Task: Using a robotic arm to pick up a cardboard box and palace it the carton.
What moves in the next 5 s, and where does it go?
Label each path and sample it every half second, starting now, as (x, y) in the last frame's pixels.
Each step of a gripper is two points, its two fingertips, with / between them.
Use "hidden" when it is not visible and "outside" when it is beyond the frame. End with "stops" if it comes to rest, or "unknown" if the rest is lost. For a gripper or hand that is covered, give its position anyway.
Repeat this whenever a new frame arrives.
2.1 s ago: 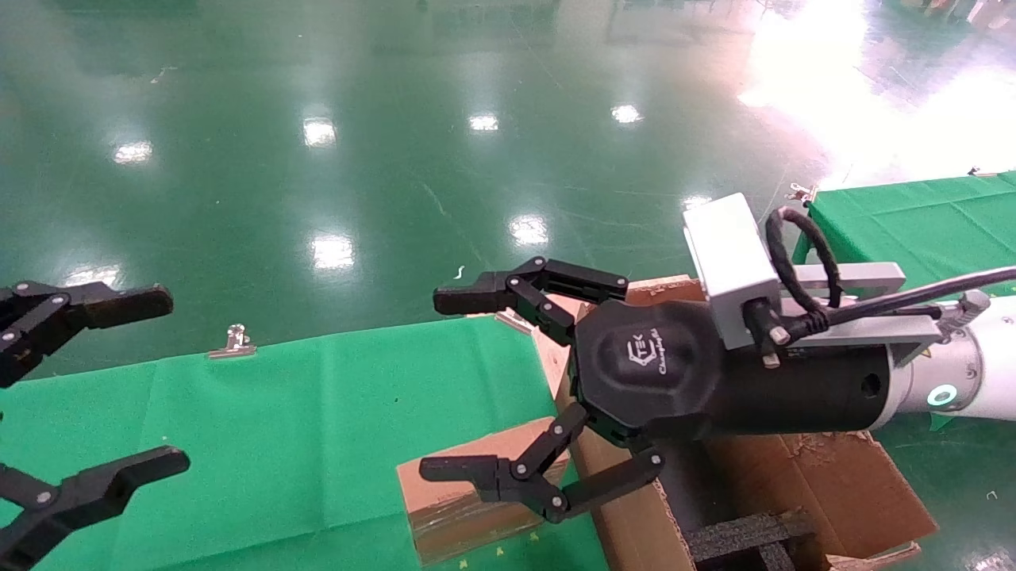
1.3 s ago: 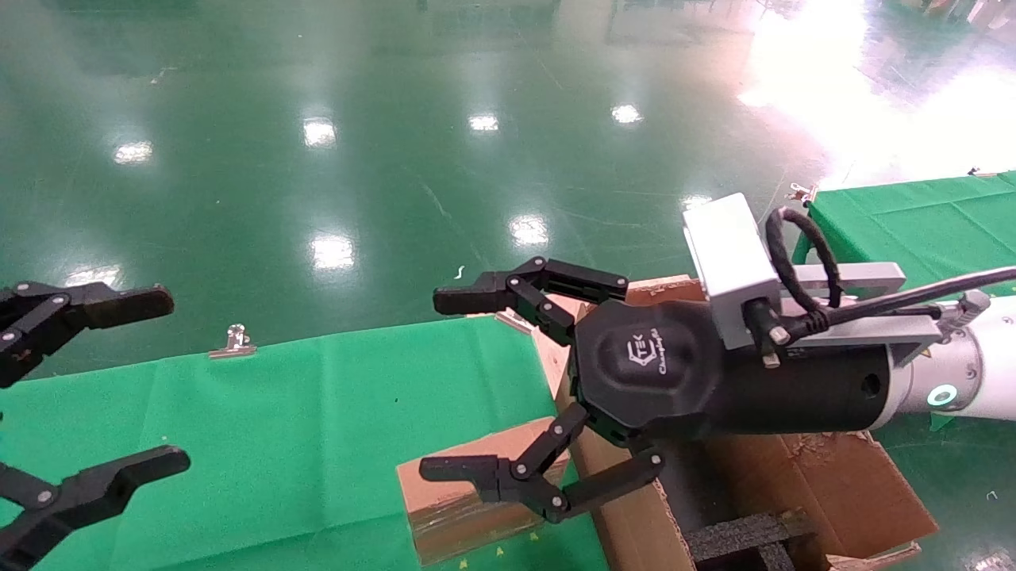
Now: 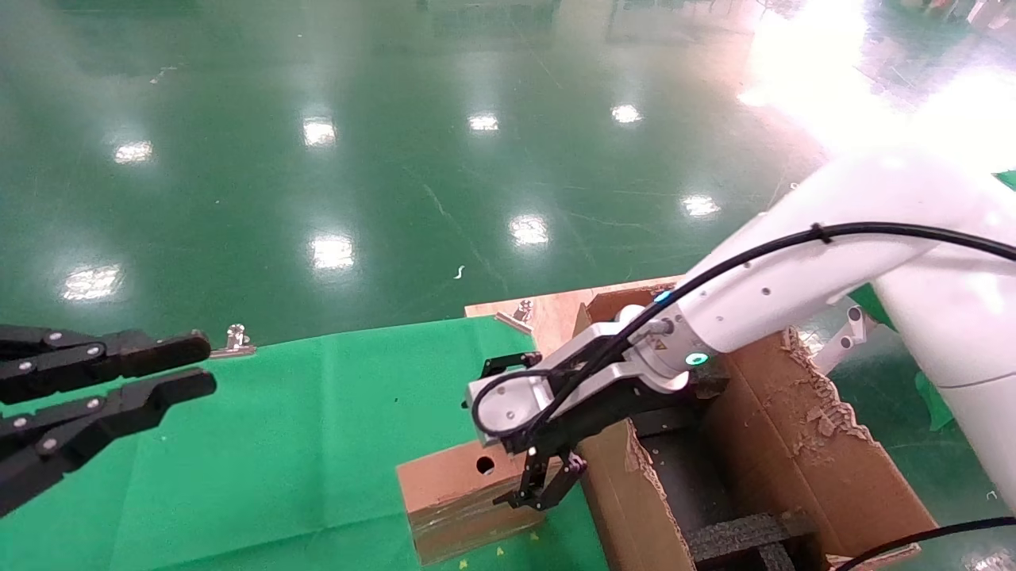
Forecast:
small cardboard box: (481, 490) (481, 490) (481, 490) (482, 493) (482, 474) (489, 383) (510, 241) (637, 246) (766, 288) (793, 331) (797, 364)
robot's left gripper: (127, 393)/(120, 350) (128, 375)/(126, 365) (128, 380)/(124, 360) (123, 407)/(113, 339) (106, 442)/(89, 319) (96, 456)/(78, 312) stops
robot's right gripper: (491, 493)/(467, 416) (505, 501)/(474, 429) (505, 501)/(476, 433) (497, 494)/(475, 443) (490, 476)/(478, 447) (494, 362)/(485, 333) (524, 228)/(518, 202) (631, 223)/(628, 203) (776, 279)/(776, 262) (814, 317)/(815, 301) (811, 338)/(817, 328)

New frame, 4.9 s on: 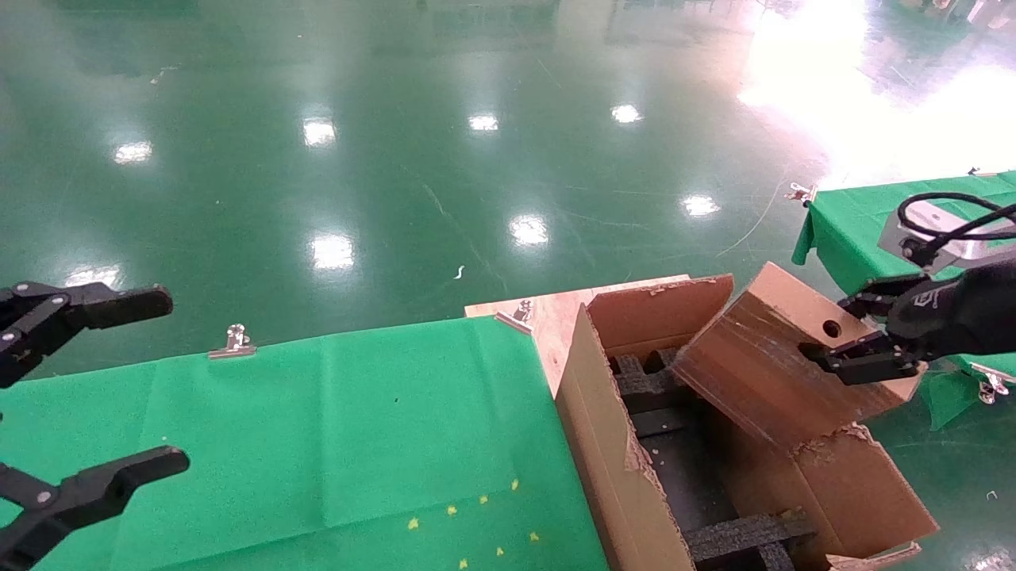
small cardboard box: (792, 360) (816, 377) (814, 401) (803, 417) (787, 428) (773, 437) (764, 448) (757, 454) (752, 454) (737, 455) (732, 455)
robot's right gripper: (810, 334)/(815, 322) (821, 351)/(831, 345) (821, 376)/(833, 372) (810, 392)/(820, 389) (791, 403)/(801, 400) (768, 417)/(778, 413) (756, 437)/(765, 433) (747, 447)/(754, 444) (746, 444)/(760, 438) (738, 418)/(770, 405) (700, 329)/(741, 303)

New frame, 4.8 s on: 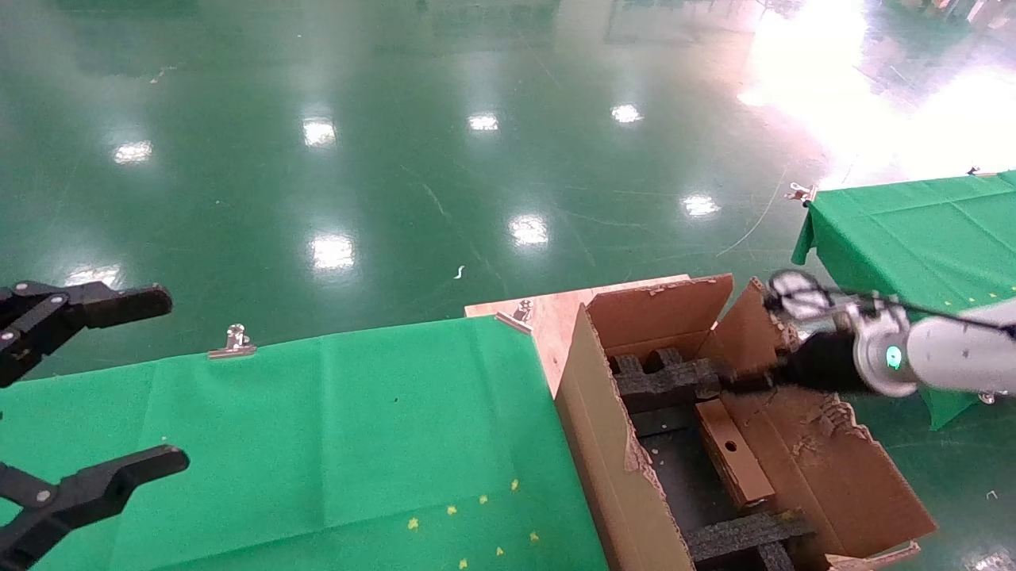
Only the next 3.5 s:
robot's right gripper: (724, 373)/(763, 354) (652, 277)/(692, 238) (625, 267)/(662, 223) (568, 296)/(601, 248) (501, 332)/(528, 273) (451, 370)/(472, 290) (440, 422)/(449, 303) (448, 446)/(451, 309)

